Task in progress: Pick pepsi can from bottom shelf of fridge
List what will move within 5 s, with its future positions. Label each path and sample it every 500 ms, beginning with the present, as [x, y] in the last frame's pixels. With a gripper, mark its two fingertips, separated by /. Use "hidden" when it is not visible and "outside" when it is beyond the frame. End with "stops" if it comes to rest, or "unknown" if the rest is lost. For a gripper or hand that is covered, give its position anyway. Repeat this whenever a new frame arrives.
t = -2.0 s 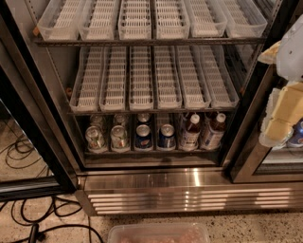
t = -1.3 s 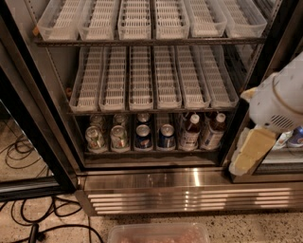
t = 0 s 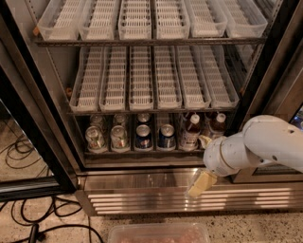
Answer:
robot gripper: [189, 196]/[199, 137] [183, 196]/[195, 140] [179, 196]/[192, 140] [170, 201]/[188, 147] [160, 206]/[184, 154] [155, 190]/[188, 149] [147, 181]/[188, 148] [146, 178]/[191, 151] [149, 173]/[197, 152] [151, 169]/[193, 151] [158, 158]/[181, 148]

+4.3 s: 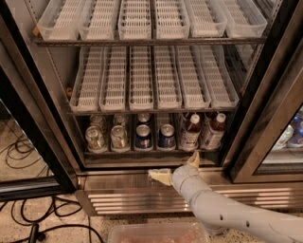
robot gripper: [149, 173]/[197, 152] [155, 162]/[185, 149] [157, 156]/[181, 146] [156, 154]/[181, 144] [155, 150]/[181, 140] [154, 144]/[179, 136] [153, 139]/[177, 131] [155, 137]/[176, 131] [154, 137]/[175, 131] [154, 137]/[175, 131] [153, 132]/[174, 127]

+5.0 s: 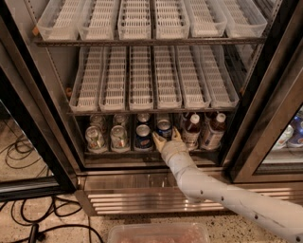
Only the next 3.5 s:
blue Pepsi can: [164, 132] [164, 128] [166, 131] [170, 138] [172, 144] [173, 150] [175, 157] [173, 160]
robot gripper: [153, 132]/[174, 127] [153, 129]/[174, 124] [155, 133]/[175, 125] [158, 141]/[177, 129] [160, 148]/[178, 133] [163, 154]/[178, 139] [165, 160]/[178, 144] [164, 164]/[177, 146]

